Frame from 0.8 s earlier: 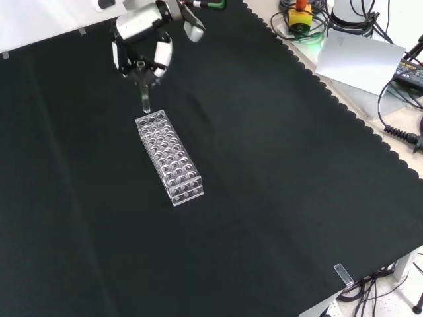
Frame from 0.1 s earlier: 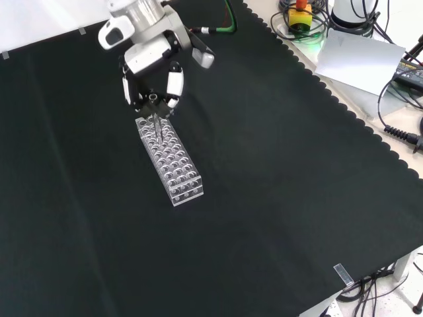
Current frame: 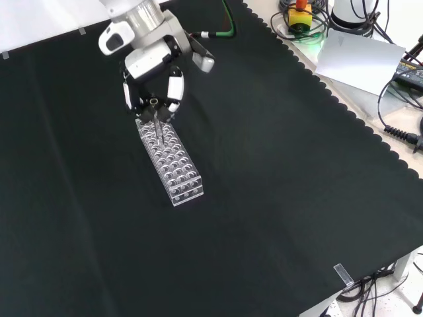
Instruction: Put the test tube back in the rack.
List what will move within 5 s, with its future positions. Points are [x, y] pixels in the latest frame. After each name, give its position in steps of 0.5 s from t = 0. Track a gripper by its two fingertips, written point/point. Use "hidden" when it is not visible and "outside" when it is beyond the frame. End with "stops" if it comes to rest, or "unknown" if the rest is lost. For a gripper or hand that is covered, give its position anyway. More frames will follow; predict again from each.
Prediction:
clear test tube: [158, 125] [161, 145] [164, 152] [167, 160] [168, 164] [167, 165] [167, 169] [168, 175] [170, 181] stops
robot gripper: [151, 118]/[162, 116] [154, 137]/[165, 135] [157, 145]/[167, 142] [159, 153]/[169, 150] [160, 157]/[170, 155] [160, 159]/[170, 156] [160, 163]/[170, 160] [161, 169]/[170, 166] [162, 174]/[171, 172] [160, 178]/[175, 172] [157, 178]/[176, 170]

